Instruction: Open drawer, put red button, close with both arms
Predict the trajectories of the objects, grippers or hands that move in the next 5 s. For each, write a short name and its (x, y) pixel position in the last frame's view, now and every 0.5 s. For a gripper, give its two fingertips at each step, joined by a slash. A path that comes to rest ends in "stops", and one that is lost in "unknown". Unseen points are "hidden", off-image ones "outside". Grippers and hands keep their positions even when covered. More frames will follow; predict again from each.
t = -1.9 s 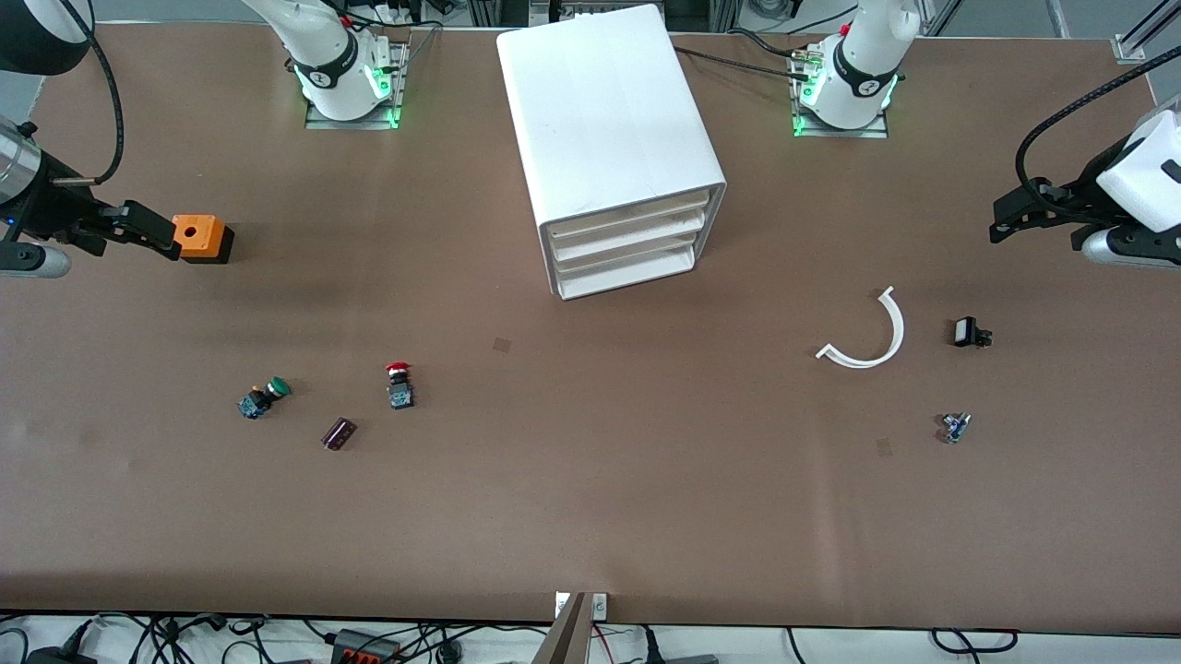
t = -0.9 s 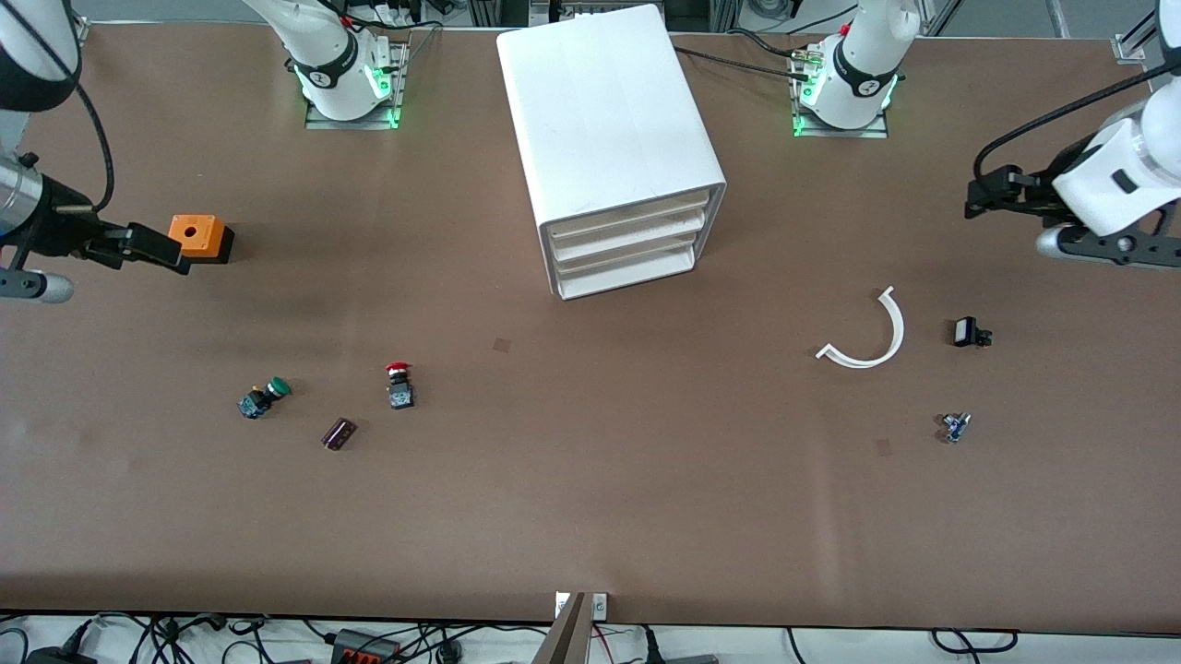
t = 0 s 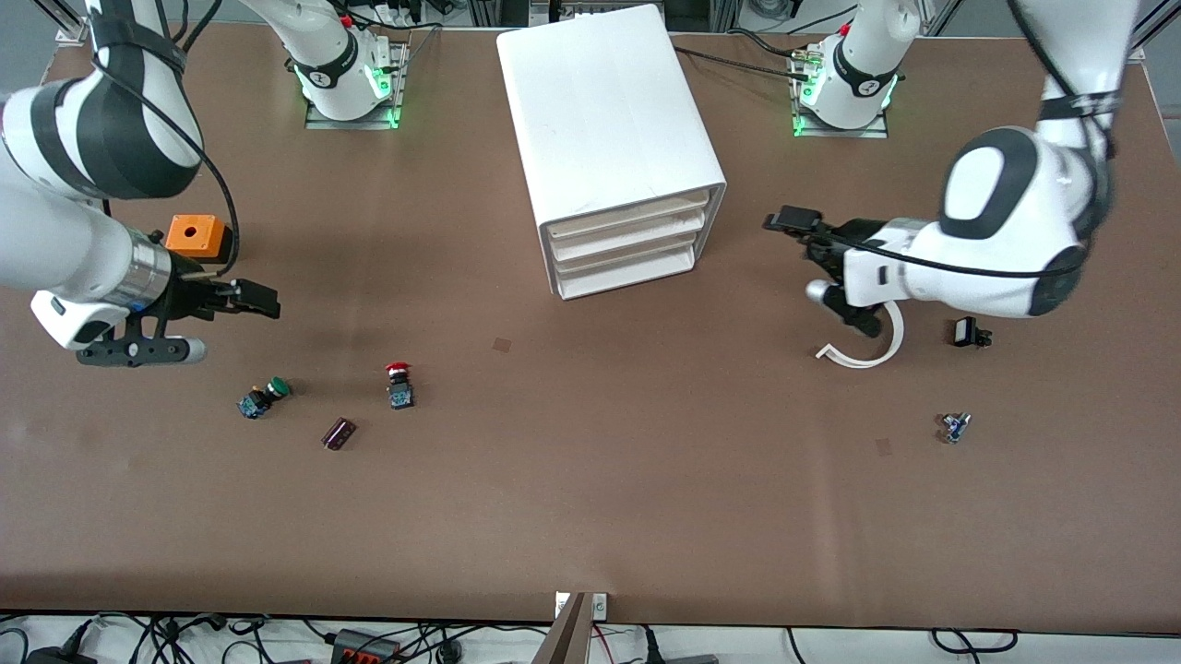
white cabinet drawer: (616, 183) (616, 183) (616, 183) (616, 183) (617, 184) (626, 227) (631, 247) (636, 267) stops
robot's left gripper: (769, 222)/(806, 249) (699, 228)/(721, 261) (675, 230)/(691, 261) (654, 224)/(663, 244) (652, 232)/(654, 237) (663, 279)/(664, 283) (687, 315)/(694, 330) (727, 301)/(758, 328) (834, 304)/(890, 327) (927, 307)/(998, 325) (985, 307)/(1064, 320)
robot's right gripper: (213, 313)/(273, 311) (270, 350)/(325, 346) (323, 377)/(374, 370) (361, 393)/(410, 385) (370, 404)/(417, 392) (382, 402)/(428, 387) (381, 402)/(424, 387) (391, 401)/(411, 393) (391, 424)/(416, 413) (522, 369)/(544, 355) (598, 326)/(621, 314)

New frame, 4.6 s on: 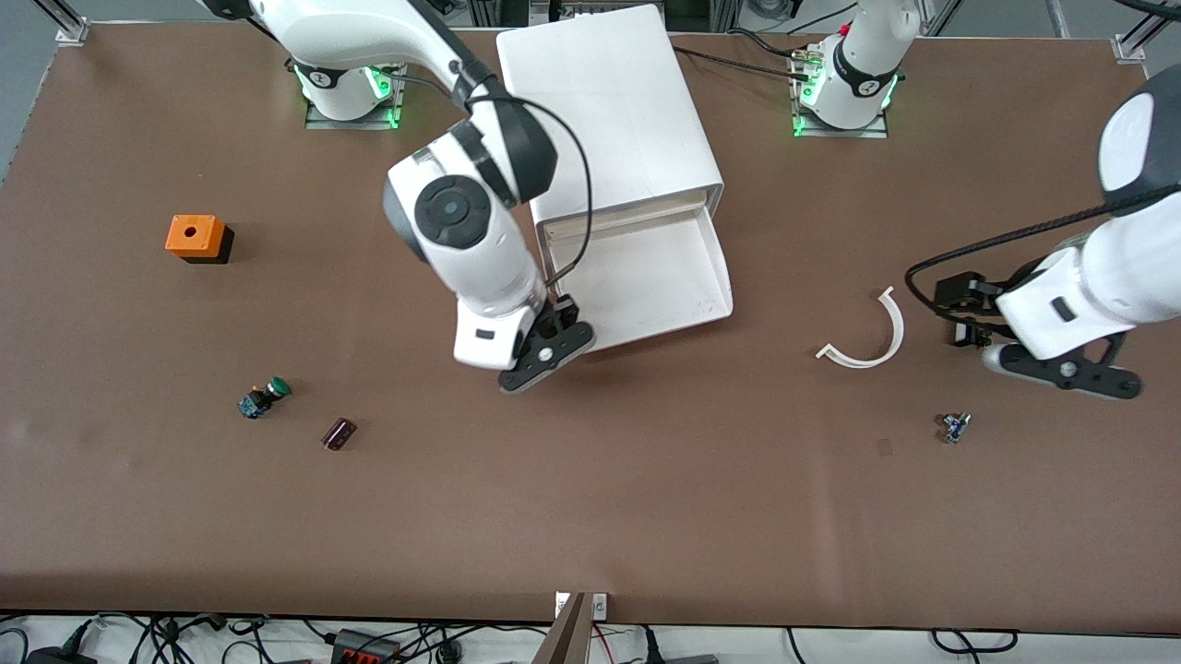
red push button: hidden hidden hidden hidden hidden (637, 284) (637, 284) (637, 284) (637, 284) (634, 277) (626, 250)
white cabinet drawer: (637, 269) (637, 269) (637, 269) (637, 269) (637, 269) (637, 269) (637, 269) (637, 269) (637, 269) (635, 263) (628, 234)
robot's left gripper: (942, 308)/(1016, 325) (991, 308)/(1070, 319) (985, 299)/(1066, 301) (985, 284)/(1065, 285) (984, 284)/(1063, 284) (950, 256)/(1023, 260) (859, 248)/(923, 255) (751, 316)/(806, 315) (688, 353)/(739, 353) (651, 344)/(700, 341) (645, 304)/(695, 299)
robot's right gripper: (534, 362)/(556, 348) (602, 323)/(625, 311) (618, 308)/(640, 298) (625, 300)/(647, 291) (610, 310)/(662, 292) (467, 384)/(528, 380) (310, 394)/(373, 390) (209, 352)/(276, 352) (88, 323)/(157, 326) (62, 292)/(135, 295) (99, 277)/(167, 278)

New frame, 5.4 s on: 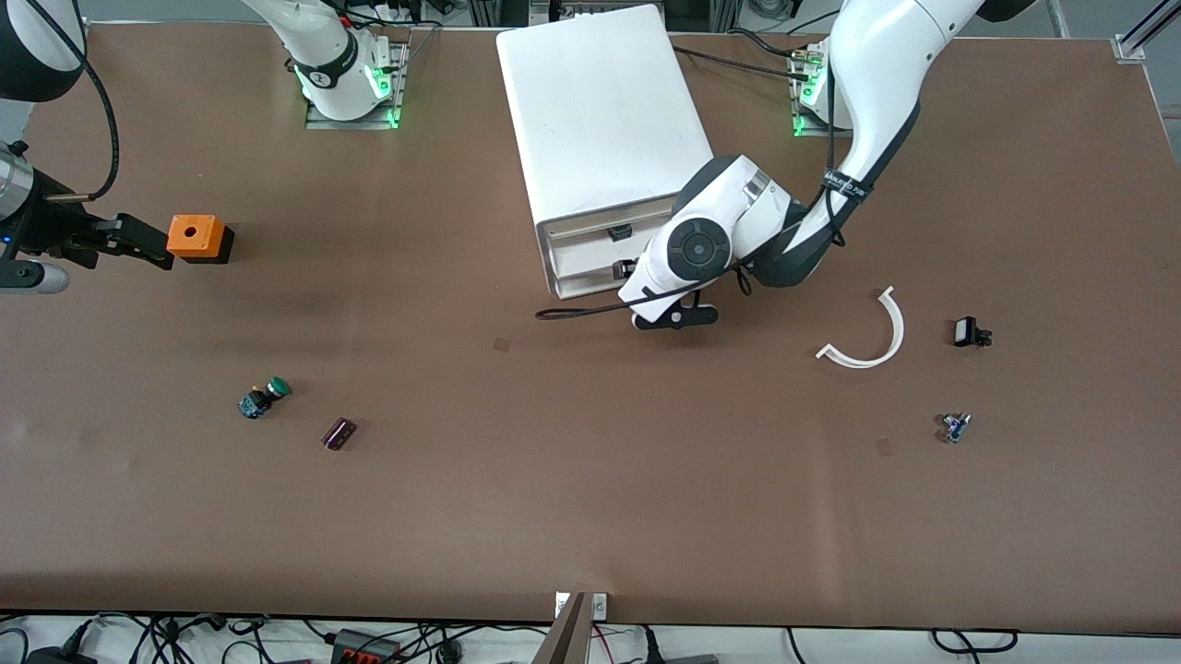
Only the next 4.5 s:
robot's left gripper: (629, 270)/(679, 266) (625, 250)/(676, 247) (632, 259)/(682, 256) (727, 320)/(785, 313) (834, 332)/(898, 332) (950, 275)/(1025, 289) (985, 246)/(1062, 255) (987, 230)/(1060, 242) (996, 222)/(1074, 234) (985, 219)/(1063, 233)
robot's right gripper: (98, 262)/(167, 264) (82, 256)/(154, 257) stops

